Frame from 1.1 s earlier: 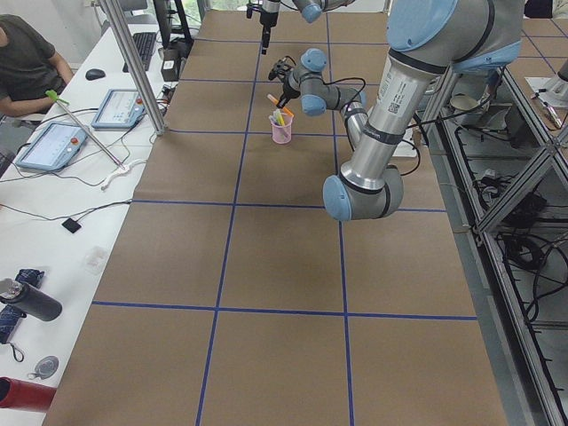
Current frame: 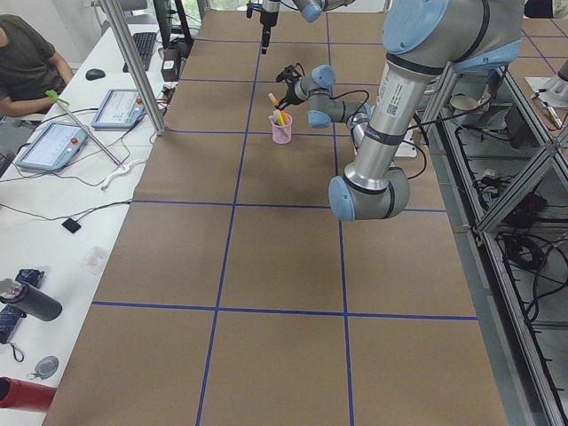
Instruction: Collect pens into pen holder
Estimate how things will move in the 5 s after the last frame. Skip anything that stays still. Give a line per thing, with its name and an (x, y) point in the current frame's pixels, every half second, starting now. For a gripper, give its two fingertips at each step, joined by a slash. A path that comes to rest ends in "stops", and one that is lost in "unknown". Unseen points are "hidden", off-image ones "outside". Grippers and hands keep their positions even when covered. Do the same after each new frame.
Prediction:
orange marker pen: (278, 107) hidden hidden hidden (281, 123) stops
robot's left gripper: (277, 107)/(279, 105) (274, 108)/(282, 101) (266, 123)/(277, 110) (241, 163)/(251, 146) (214, 214)/(227, 195) (229, 243)/(233, 216) (232, 257)/(236, 229) (228, 276)/(237, 248) (235, 283)/(242, 253) (242, 283)/(247, 253) (246, 287)/(251, 257)
robot's right gripper: (264, 54)/(264, 46) (264, 54)/(264, 45) (263, 49)/(263, 40) (263, 33)/(262, 24) (266, 13)/(265, 7) (263, 11)/(262, 5) (260, 12)/(260, 5) (264, 13)/(262, 6) (266, 13)/(265, 6) (269, 14)/(269, 8) (272, 15)/(272, 9)

